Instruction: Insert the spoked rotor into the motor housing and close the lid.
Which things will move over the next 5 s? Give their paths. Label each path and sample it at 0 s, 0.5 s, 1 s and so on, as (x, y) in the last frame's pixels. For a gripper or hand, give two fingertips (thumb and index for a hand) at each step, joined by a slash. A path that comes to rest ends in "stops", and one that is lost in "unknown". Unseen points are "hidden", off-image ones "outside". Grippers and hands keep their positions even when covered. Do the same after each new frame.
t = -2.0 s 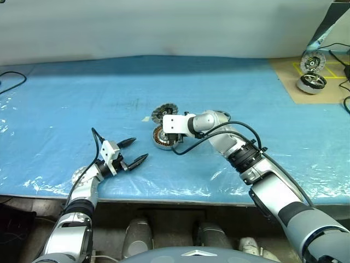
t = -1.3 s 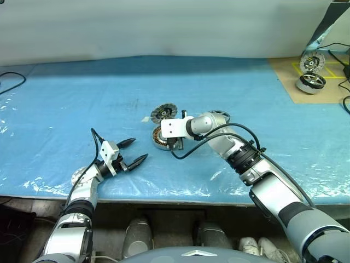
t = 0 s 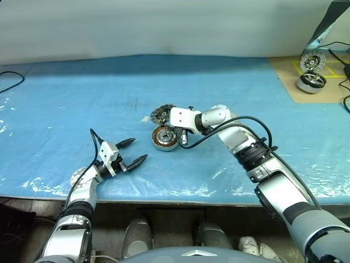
motor housing with copper coils: (165, 138) (165, 138) (165, 138) (165, 138) (166, 139) (168, 141) (170, 141) stops
right gripper: (168, 125)/(166, 136) (164, 127)/(166, 138) (162, 128)/(166, 139) (162, 128)/(167, 139) (162, 129)/(167, 139) (164, 131)/(169, 139) (166, 131)/(171, 142) (166, 131)/(171, 142) (168, 129)/(172, 140) (168, 126)/(174, 137) (167, 132)/(175, 142)

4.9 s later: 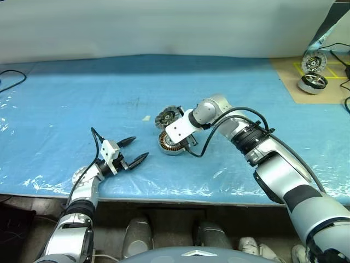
right gripper: (167, 131)/(174, 142) (167, 133)/(175, 143) (166, 133)/(174, 143) (167, 134)/(175, 144) (169, 136)/(174, 142) (167, 132)/(171, 137) (166, 131)/(167, 134) (170, 132)/(171, 135) (169, 136)/(169, 139) (166, 140)/(166, 143) (165, 140)/(166, 142)

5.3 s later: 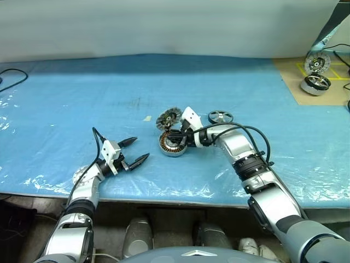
left gripper: (137, 138)/(150, 153) (138, 138)/(150, 154) (138, 138)/(150, 153) (138, 138)/(150, 153) (138, 138)/(150, 154) (138, 138)/(150, 154) (138, 138)/(150, 154) (142, 141)/(152, 159) stops
right gripper: (166, 135)/(167, 138) (165, 139)/(166, 141) (163, 129)/(164, 131) (163, 131)/(164, 134) (166, 138)/(166, 141) (166, 132)/(167, 135) (168, 137)/(169, 140) (185, 126)/(185, 128) (208, 109)/(209, 111) (223, 110)/(223, 113) (222, 114)/(223, 117)

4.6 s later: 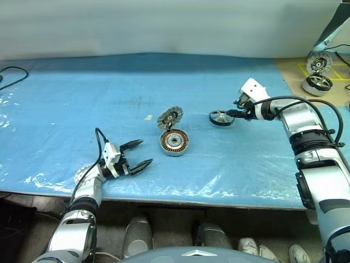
spoked rotor with black rim: (221, 118) (220, 117) (220, 117) (220, 118) (218, 117) (186, 127) (181, 133) (174, 139) stops
right gripper: (225, 112)/(226, 114) (221, 115)/(222, 117) (218, 113)/(219, 116) (218, 113)/(218, 124) (217, 112)/(216, 122) (188, 122)/(186, 130) (184, 127)/(182, 136) (181, 129)/(179, 143) (174, 118)/(172, 131) (168, 129)/(168, 131) (172, 136)/(173, 139)
human hand: outside (304, 155)/(283, 147) (320, 178)/(298, 176) outside outside (310, 176)/(300, 180) (310, 177)/(300, 181) (309, 178)/(299, 181) (308, 176)/(299, 181) (305, 176)/(297, 181) (304, 176)/(296, 181)

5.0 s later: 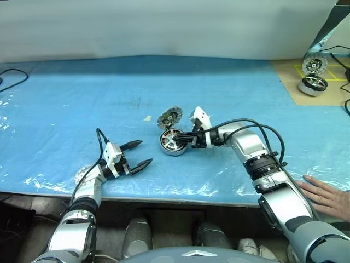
motor housing with copper coils: (174, 142) (174, 142) (174, 142) (173, 141) (176, 139) (177, 139) (182, 141) (182, 141) (179, 140) (177, 140) (175, 140)
round silver motor lid: (170, 118) (170, 118) (170, 118) (169, 116) (173, 114) (179, 119) (185, 133) (185, 135) (182, 135) (180, 135) (173, 137)
left gripper: (143, 141)/(153, 158) (143, 141)/(153, 159) (140, 138)/(151, 154) (153, 106)/(158, 113) (166, 85)/(167, 87) (184, 106)/(186, 108) (194, 128)/(196, 131) (195, 135)/(196, 137) (166, 141)/(167, 143) (159, 143)/(161, 145) (159, 143)/(161, 145)
right gripper: (172, 136)/(173, 139) (173, 136)/(173, 138) (171, 128)/(172, 131) (175, 130)/(175, 132) (181, 133)/(181, 136) (183, 133)/(183, 135) (199, 139)/(199, 141) (202, 122)/(202, 124) (190, 122)/(181, 137) (184, 124)/(176, 141) (177, 127)/(169, 142)

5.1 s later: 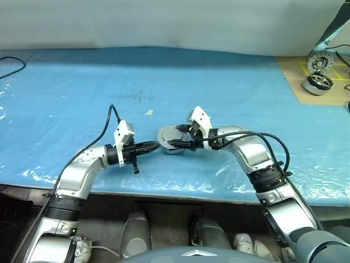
round silver motor lid: (172, 137) (175, 133) (174, 133) (174, 132) (173, 134) (174, 134) (174, 134) (174, 135) (177, 135) stops
left gripper: (159, 143)/(161, 145) (155, 148)/(156, 150) (156, 146)/(157, 148) (164, 145)/(165, 147) (157, 148)/(159, 150) (161, 148)/(162, 150) (162, 147)/(163, 149) (164, 146)/(165, 148) stops
right gripper: (175, 127)/(167, 142) (178, 123)/(170, 137) (176, 123)/(169, 139) (178, 123)/(170, 134) (177, 123)/(168, 137) (177, 124)/(170, 139) (177, 125)/(170, 138) (178, 125)/(171, 138) (180, 124)/(173, 139) stops

